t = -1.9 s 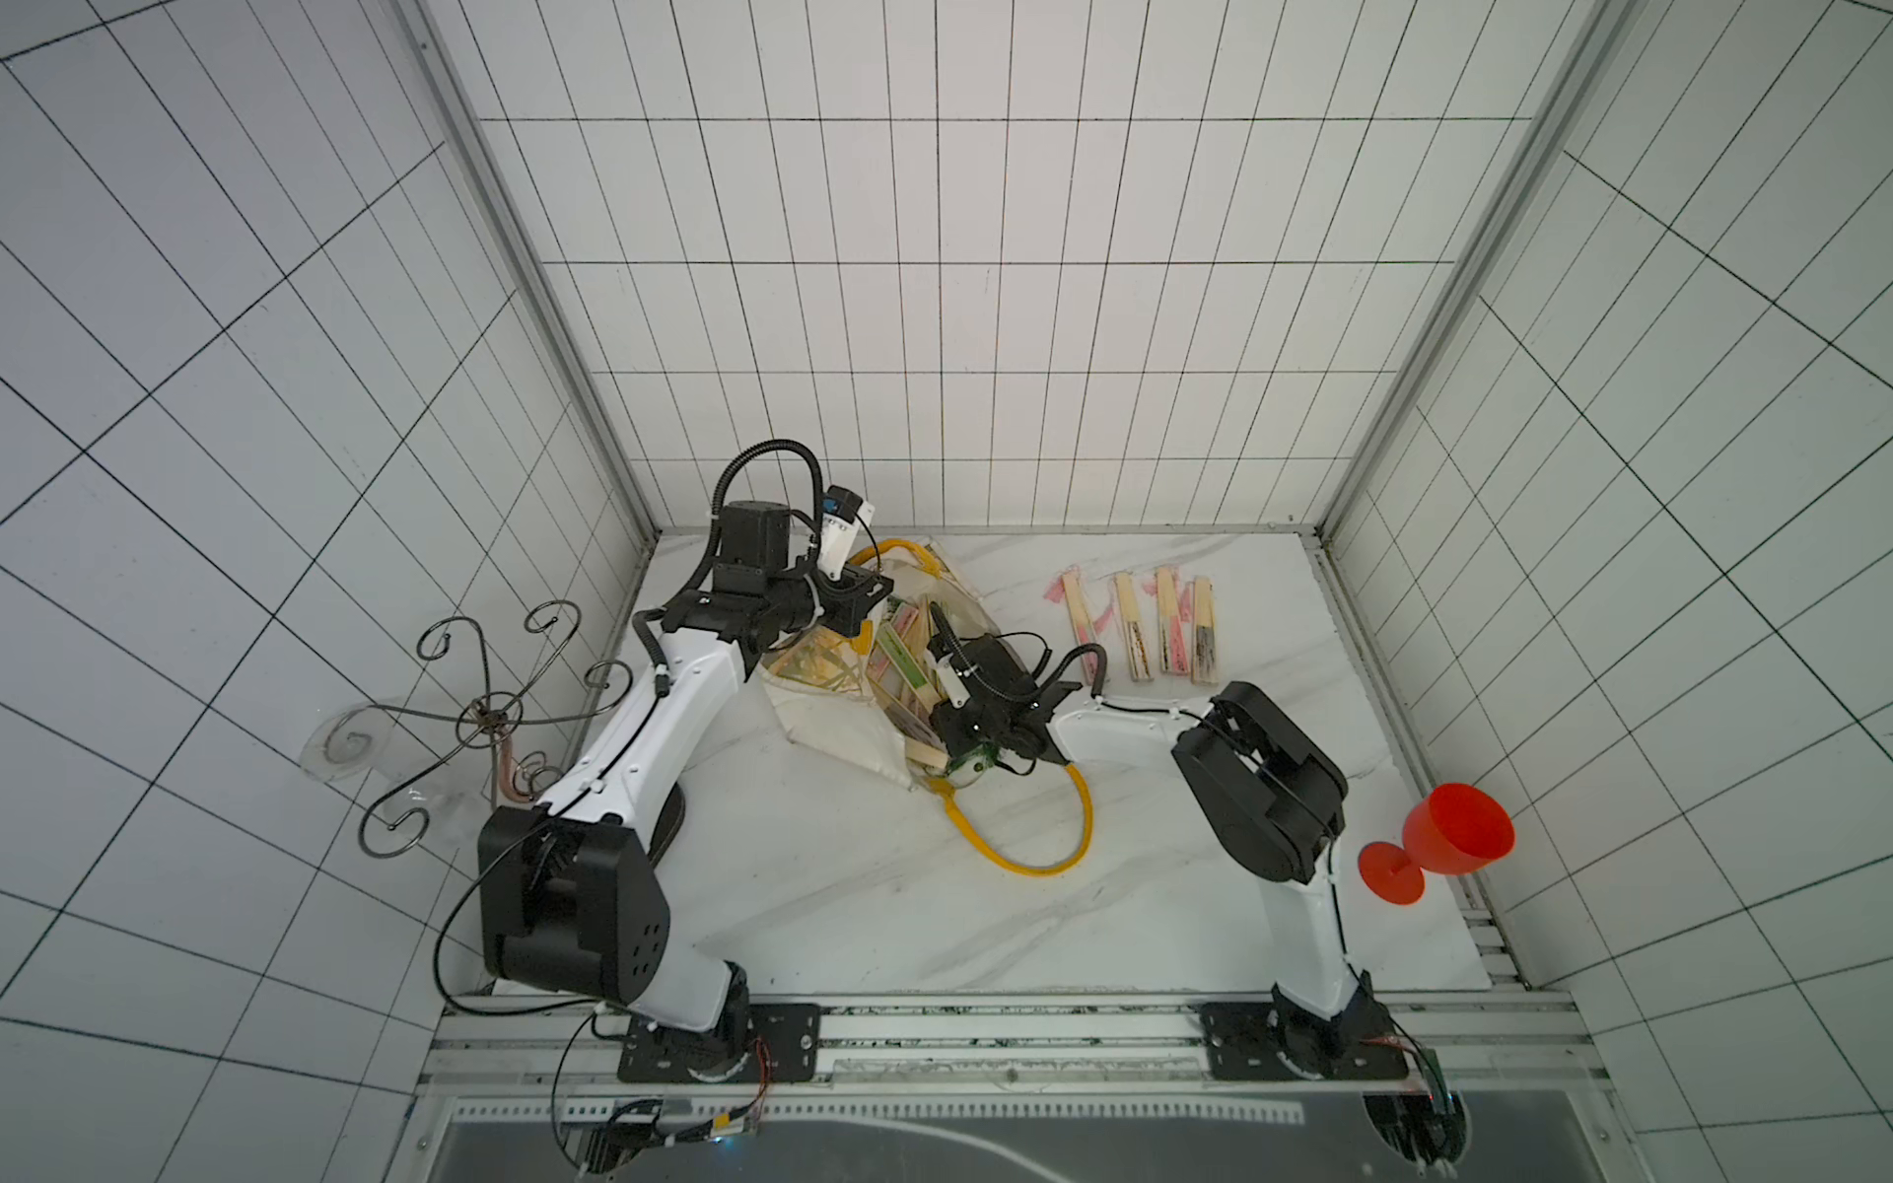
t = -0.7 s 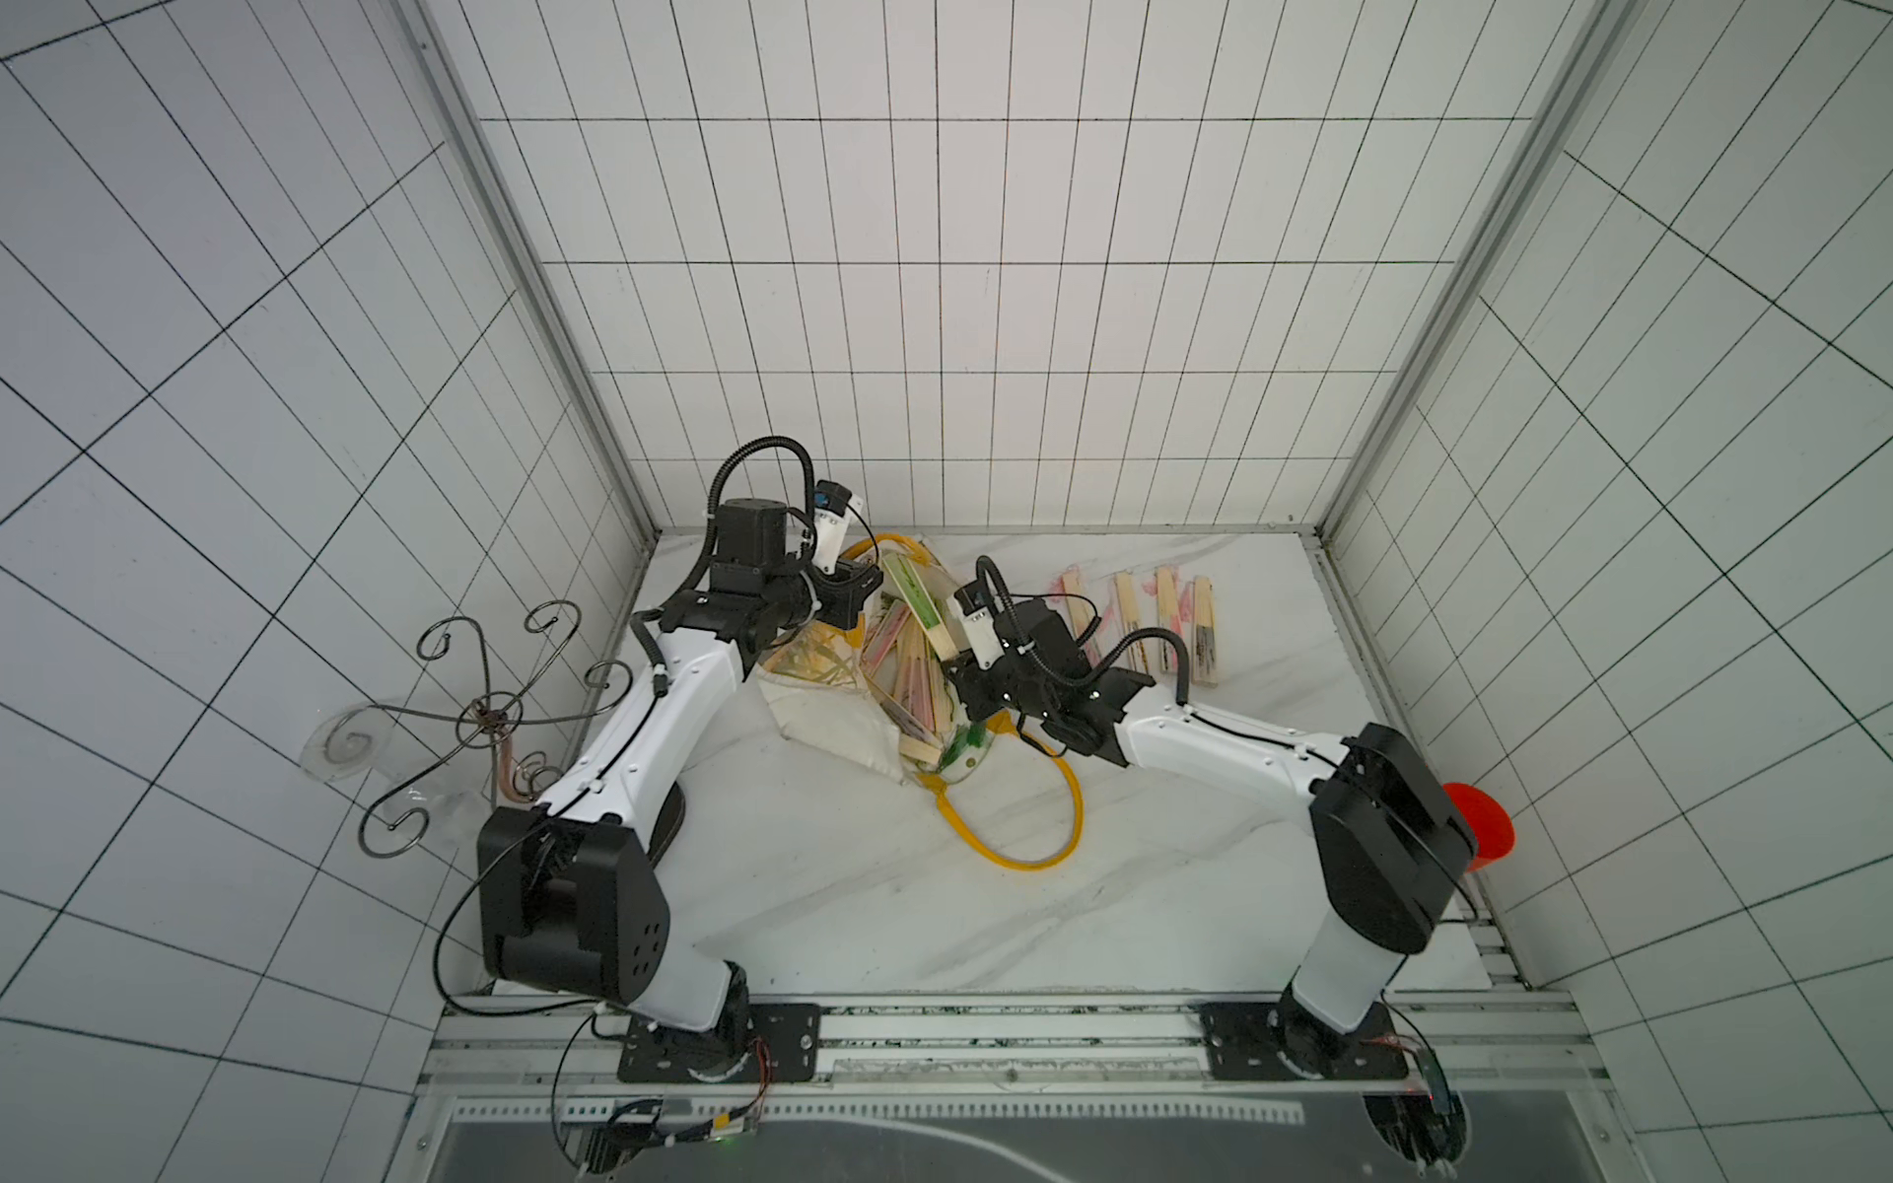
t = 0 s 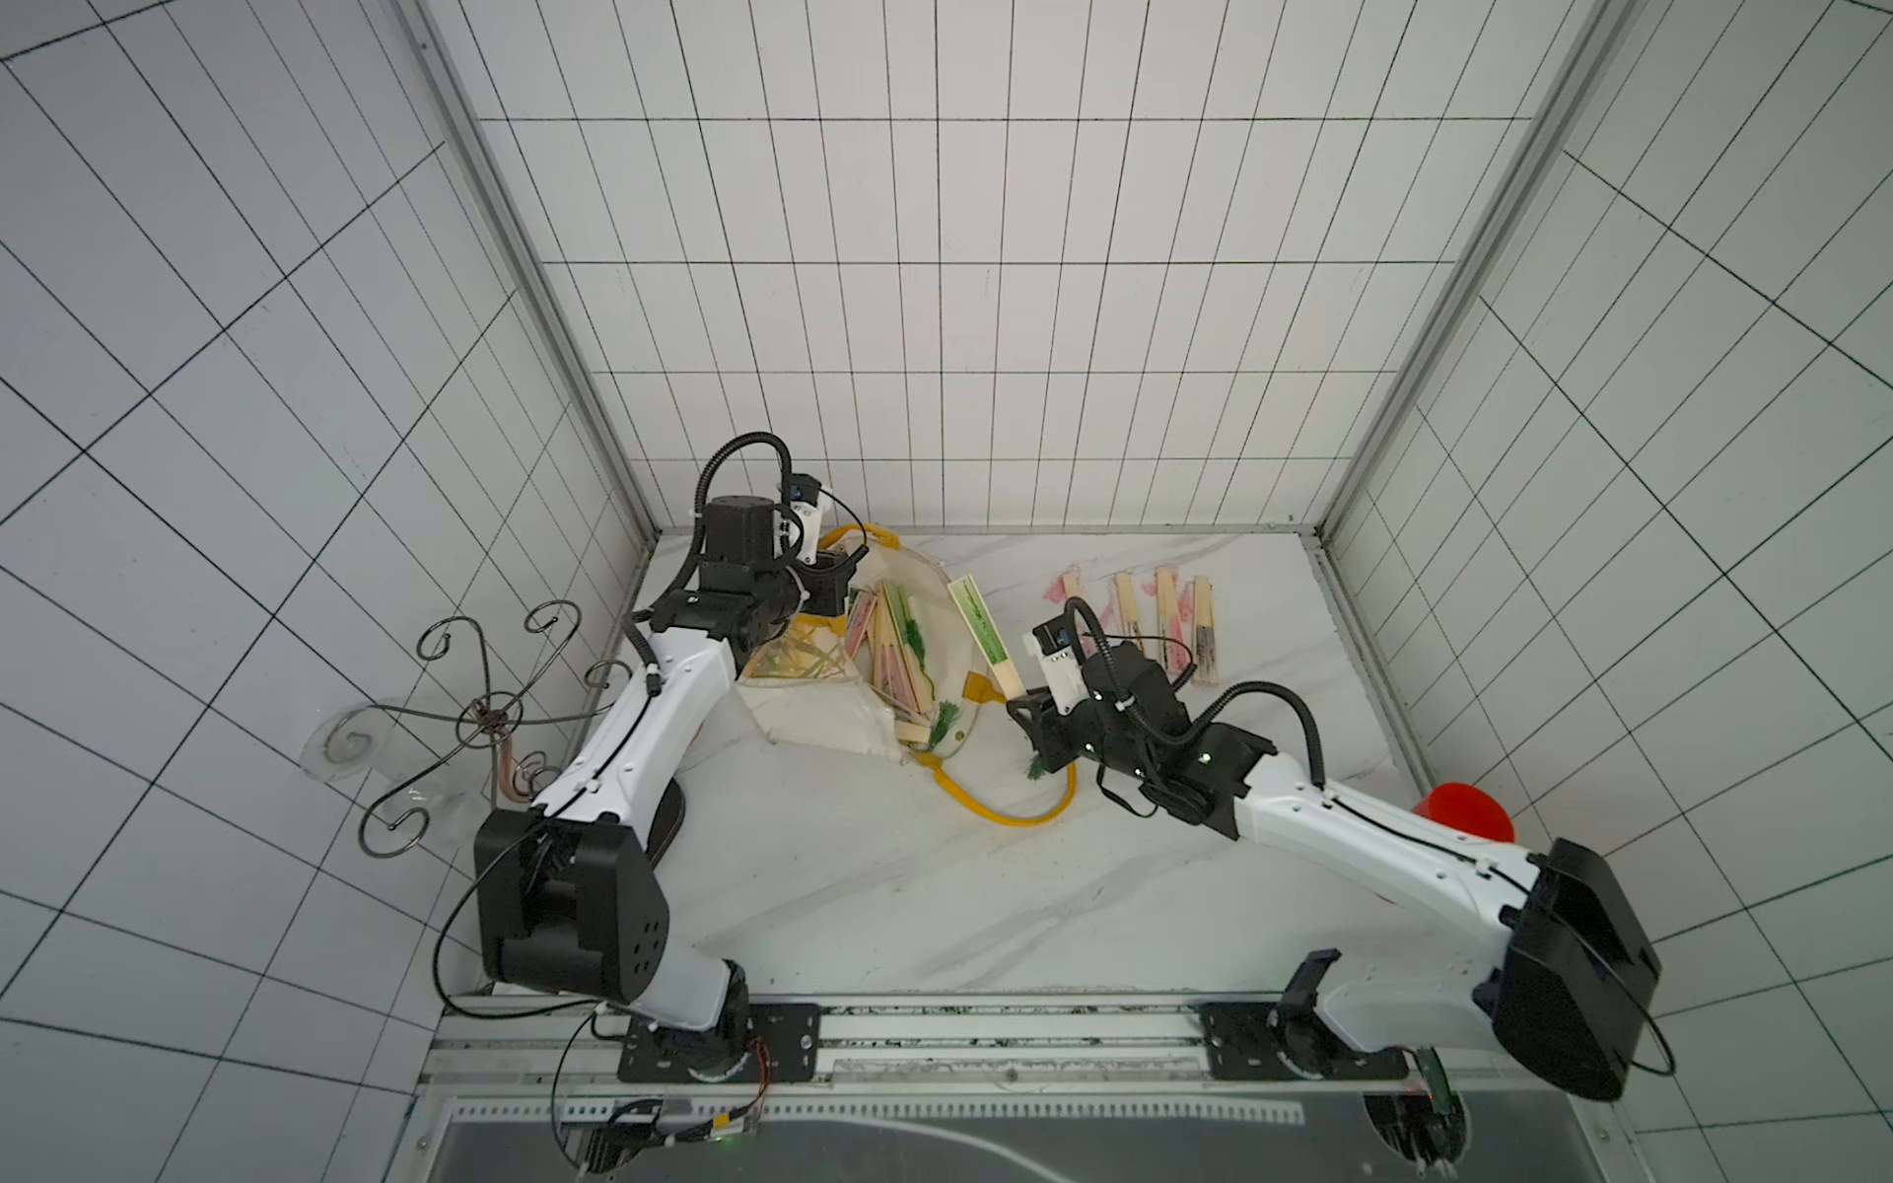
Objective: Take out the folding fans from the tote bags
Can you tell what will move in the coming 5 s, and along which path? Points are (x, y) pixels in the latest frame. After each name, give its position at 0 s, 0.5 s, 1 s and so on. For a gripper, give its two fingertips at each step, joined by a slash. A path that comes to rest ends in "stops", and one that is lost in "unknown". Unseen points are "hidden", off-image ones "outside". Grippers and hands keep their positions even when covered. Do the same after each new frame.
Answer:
bright green folding fan with tassel: (988, 642) (1077, 633) (1037, 623) (1039, 629) stops
pale green folding fan with tassel: (879, 683) (876, 695) (871, 725) (870, 731) (870, 731) (870, 731) (870, 731) (869, 729) (866, 721) (862, 702) (861, 692)
robot's right gripper: (1011, 705)/(1025, 697) (1081, 689)/(1096, 686) (1034, 651)/(1048, 650) (1036, 653)/(1049, 653) (1033, 635)/(1060, 634) (1009, 641)/(1034, 631) (940, 765)/(960, 747) (925, 796)/(943, 778) (895, 775)/(916, 752) (875, 768)/(898, 740) (880, 767)/(902, 738)

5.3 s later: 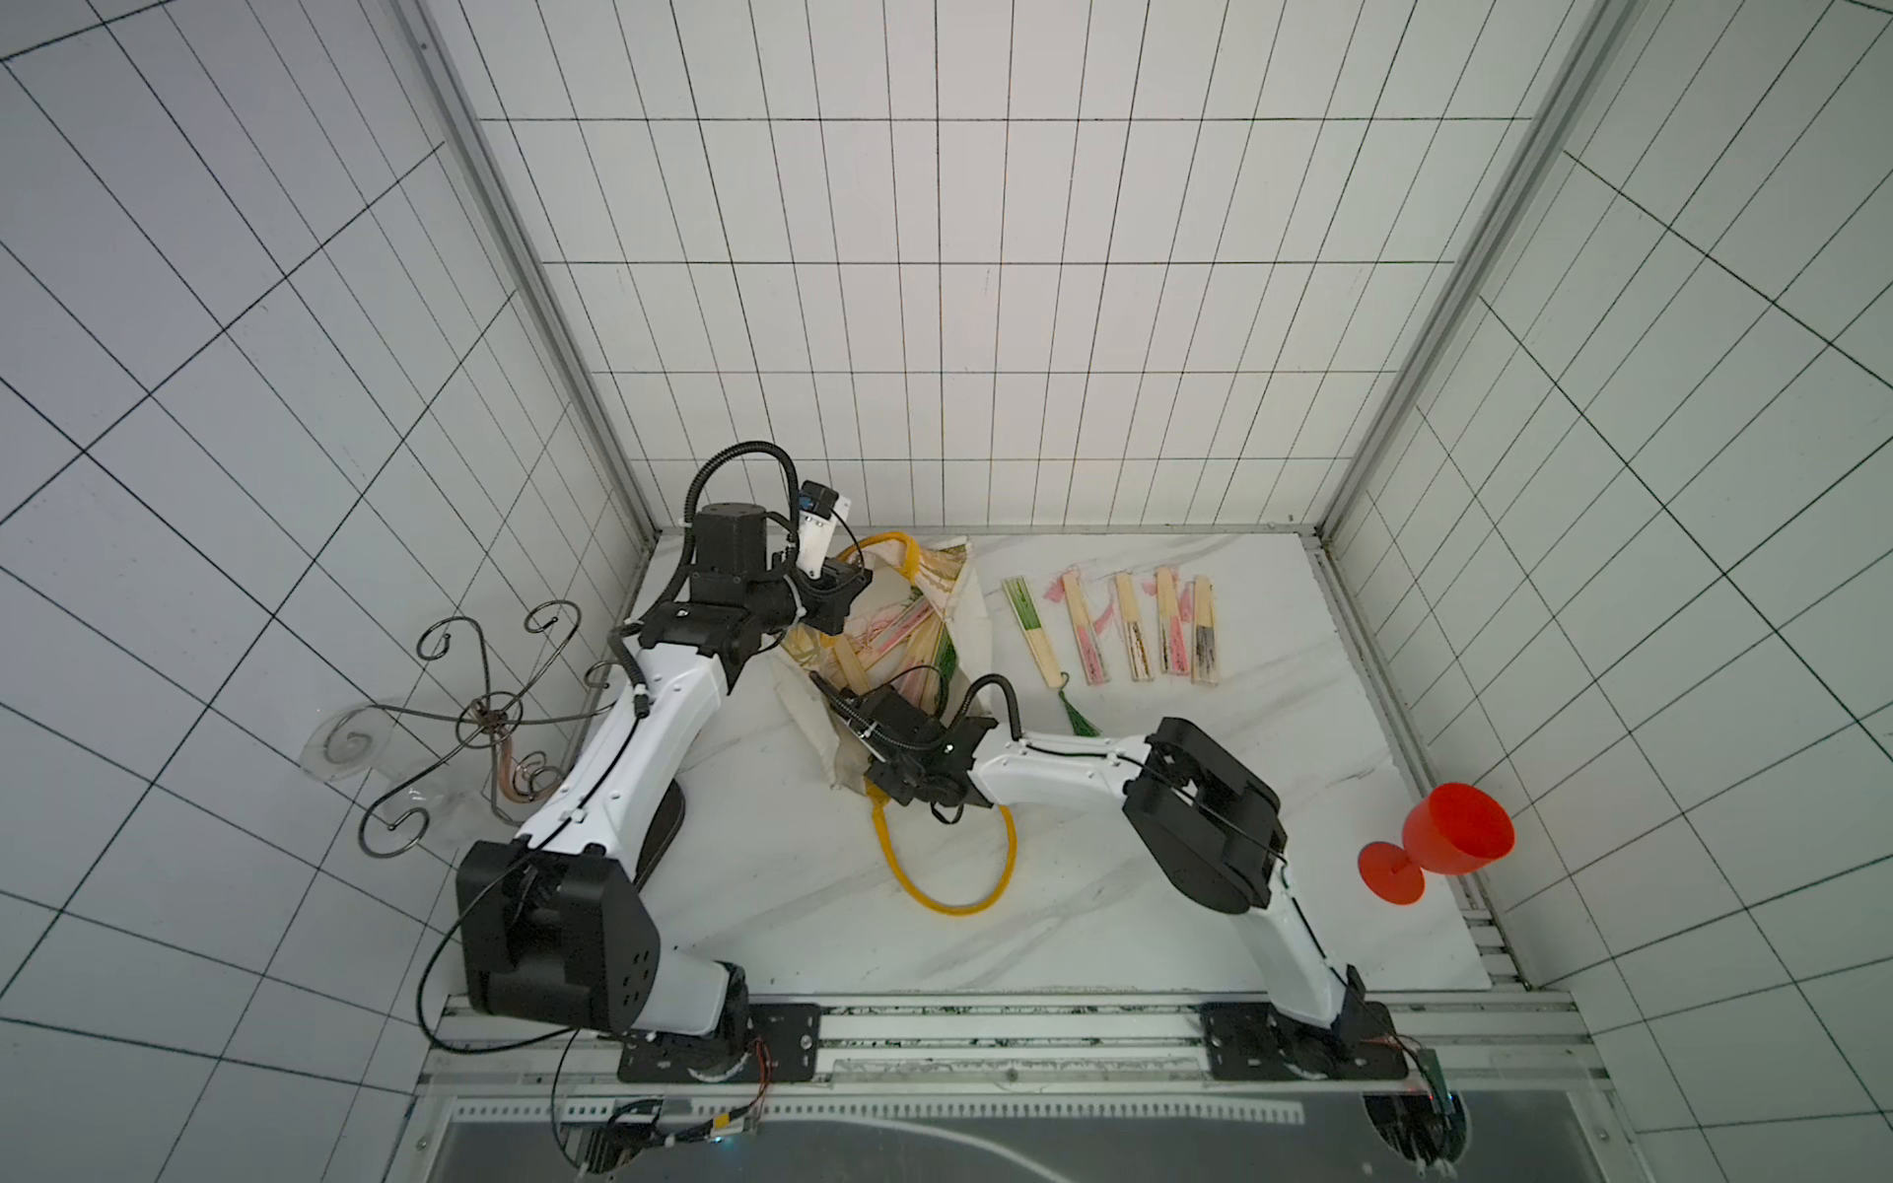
pale green folding fan with tassel: (861, 692) (861, 695) (864, 704) (870, 707) (872, 704) (912, 679) (932, 668) (887, 693) (874, 704) (876, 725) (876, 742)
robot's right gripper: (885, 757)/(898, 739) (884, 751)/(892, 741) (871, 761)/(884, 748) (883, 763)/(895, 753) (886, 742)/(890, 739) (945, 746)/(950, 743) (972, 737)/(977, 735) (917, 734)/(922, 731) (906, 725)/(921, 717) (884, 741)/(901, 729) (879, 734)/(894, 723)

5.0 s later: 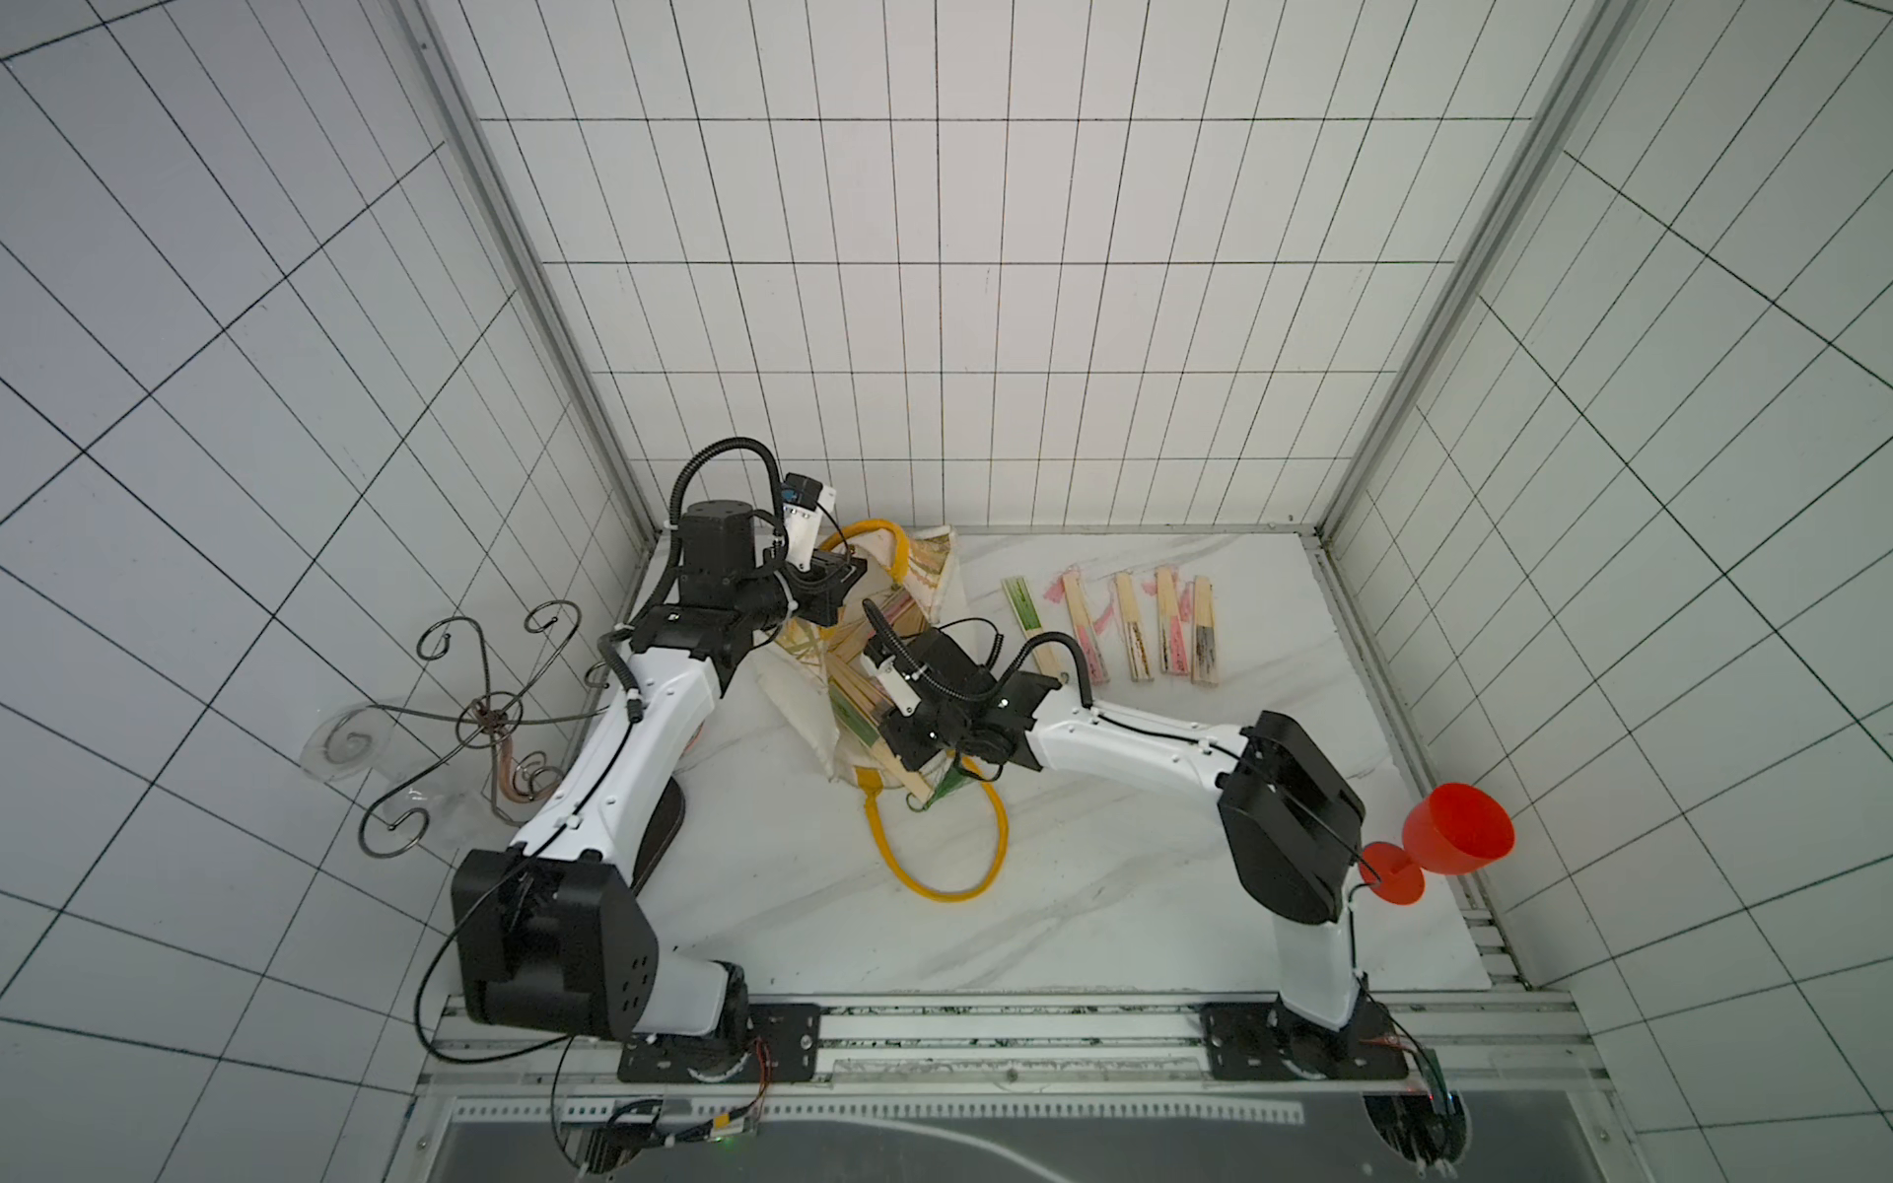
pale green folding fan with tassel: (876, 742) (881, 745) (881, 744) (881, 742) (881, 742) (884, 720) (902, 696) (1006, 671) (1149, 628) (1230, 638) (1227, 701)
grey and bamboo folding fan: (870, 695) (879, 710) (879, 710) (879, 710) (879, 710) (877, 719) (876, 729) stops
robot's right gripper: (879, 734)/(894, 723) (894, 783)/(909, 771) (917, 801)/(941, 786) (928, 801)/(950, 788) (929, 808)/(941, 801) (937, 809)/(941, 805) (940, 771)/(945, 768) (1043, 763)/(1048, 761) (1157, 705)/(1163, 705) (1230, 703)/(1235, 705) (1211, 768)/(1216, 771)

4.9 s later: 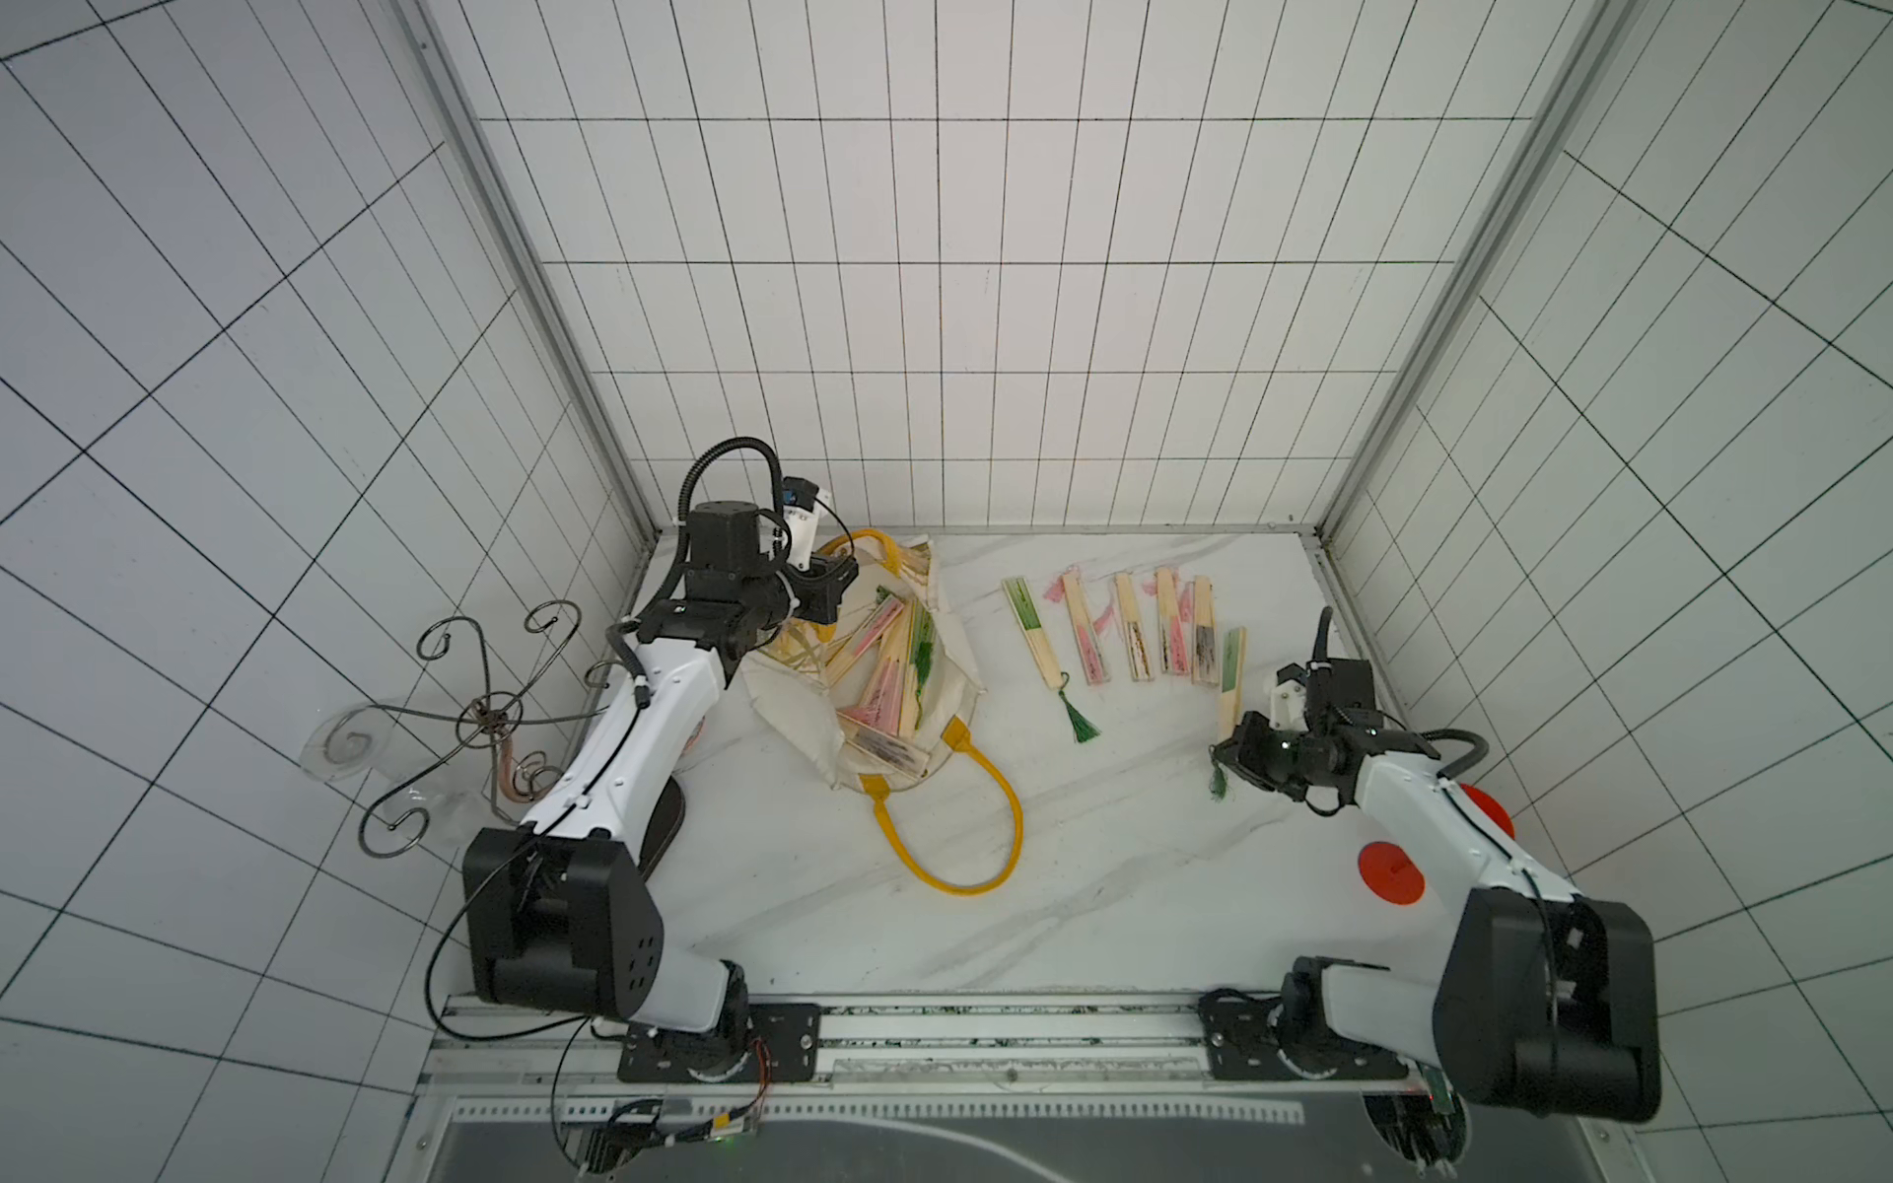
pale green folding fan with tassel: (1230, 689) (1220, 728) (1219, 738) stops
robot's right gripper: (1216, 753)/(1220, 756) (1202, 792)/(1207, 795) (1205, 790)/(1218, 801) (1225, 770)/(1248, 784) (1018, 736)/(1040, 728) (909, 753)/(932, 733) (889, 767)/(915, 743) (885, 782)/(905, 766) (880, 787)/(898, 775) (865, 797)/(876, 791) (871, 790)/(877, 788)

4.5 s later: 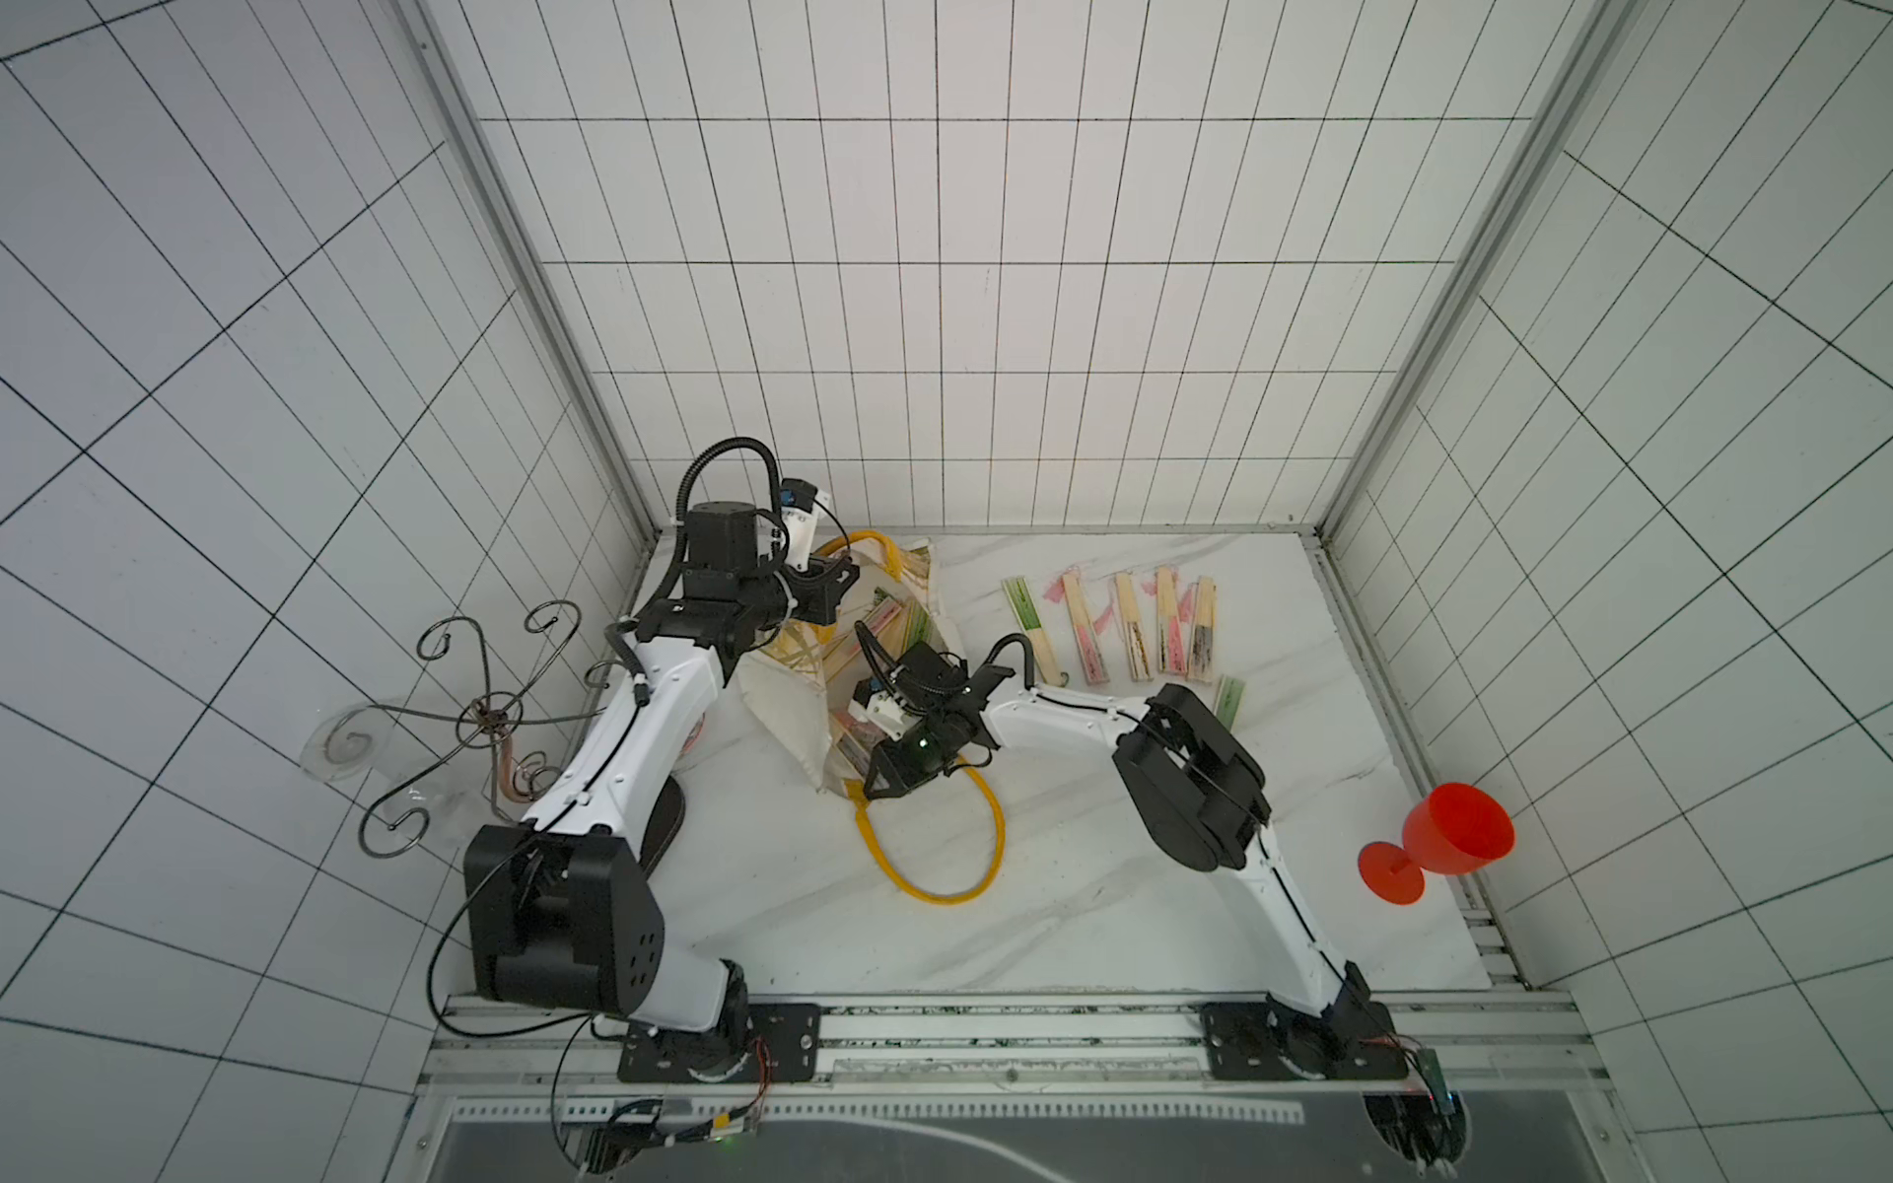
grey and bamboo folding fan: (849, 736) (852, 727) (861, 712) (919, 694) (1034, 685) (1135, 697) (1151, 744) (1140, 772) stops
robot's right gripper: (865, 797)/(876, 791) (871, 790)/(877, 788) (884, 762)/(889, 759) (956, 772)/(961, 770) (1050, 759)/(1056, 759) (1143, 762)/(1148, 764) (1141, 814)/(1146, 818) (1130, 827)/(1135, 830) (1132, 823)/(1150, 834) (1160, 817)/(1184, 829) (1095, 769)/(1120, 771)

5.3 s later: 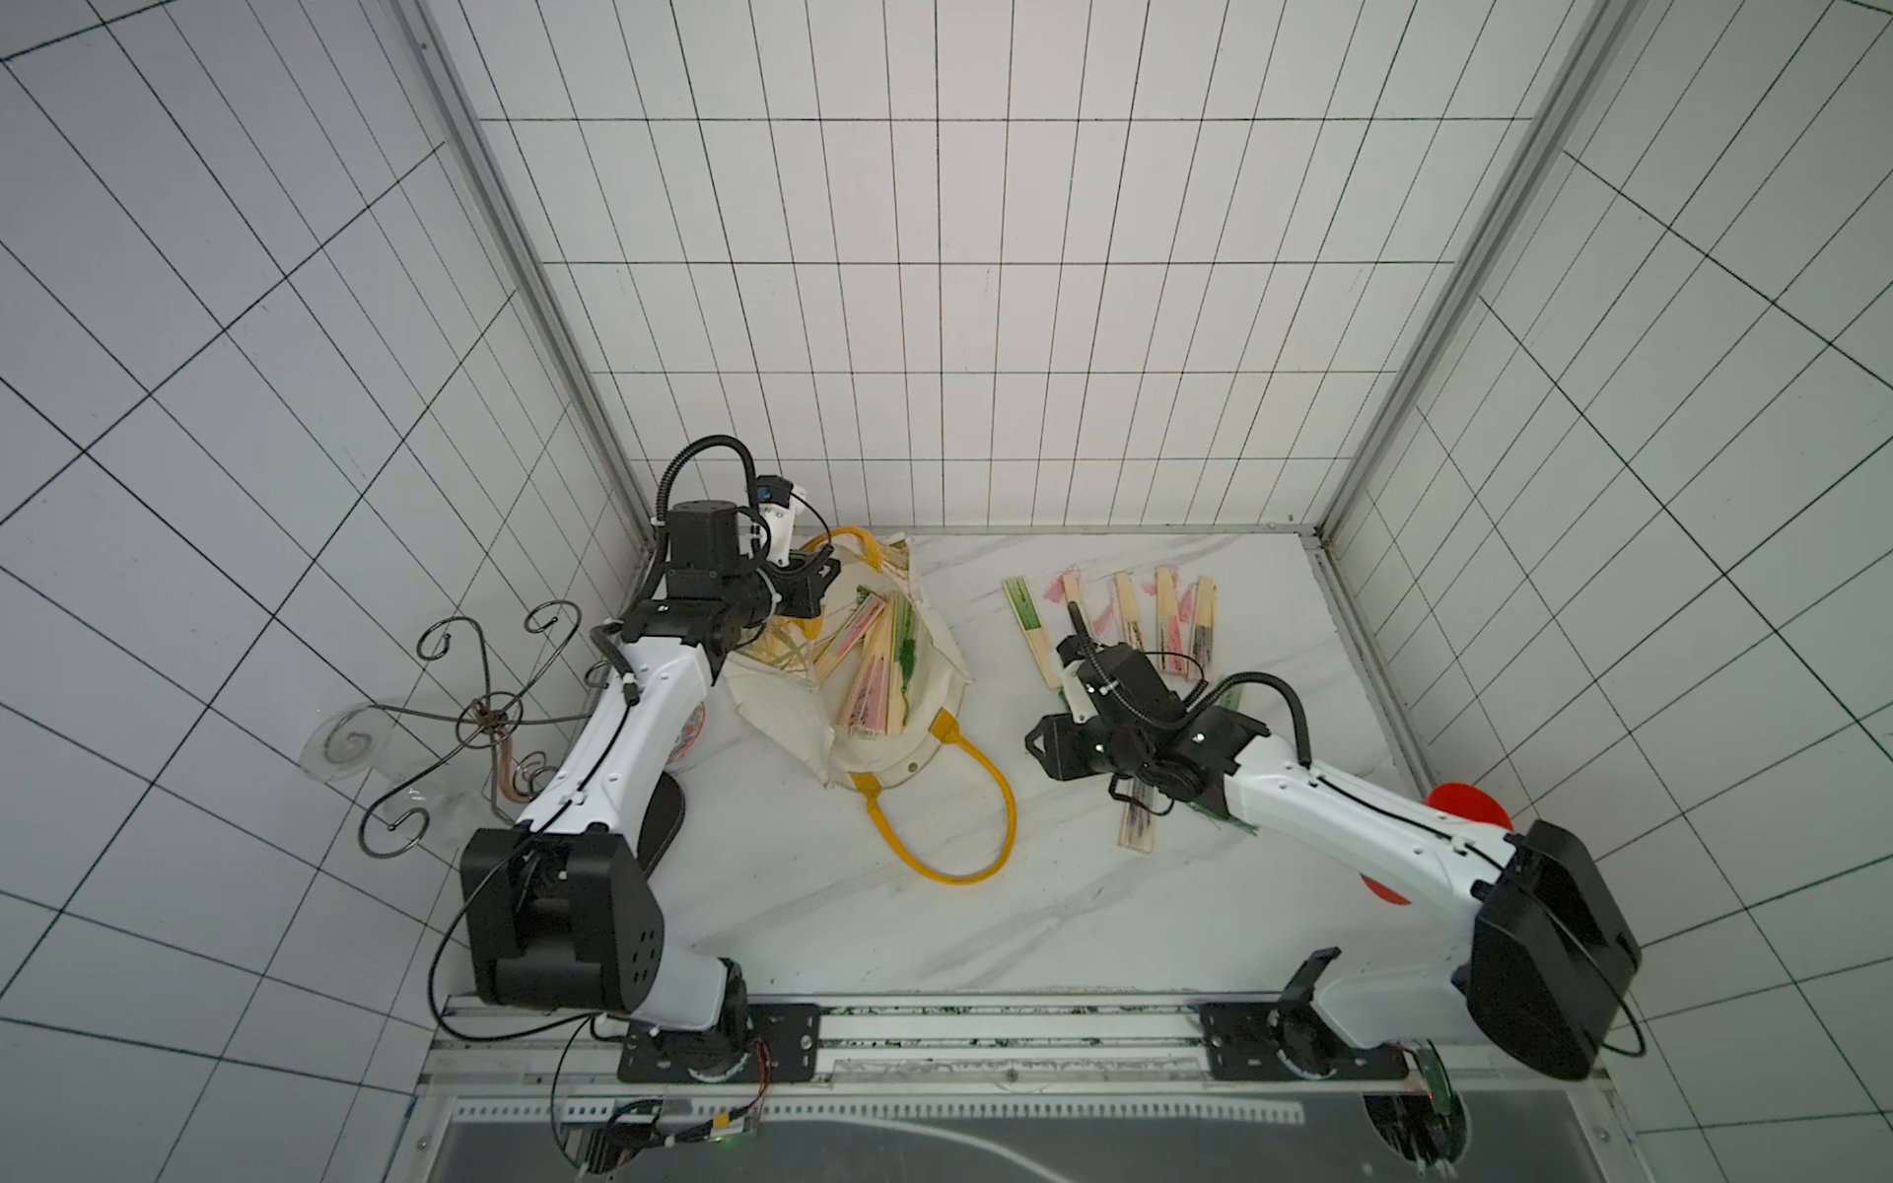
robot's right gripper: (1025, 745)/(1051, 740) (899, 730)/(923, 716) (877, 730)/(902, 716) (904, 720)/(931, 710) (908, 711)/(935, 702) stops

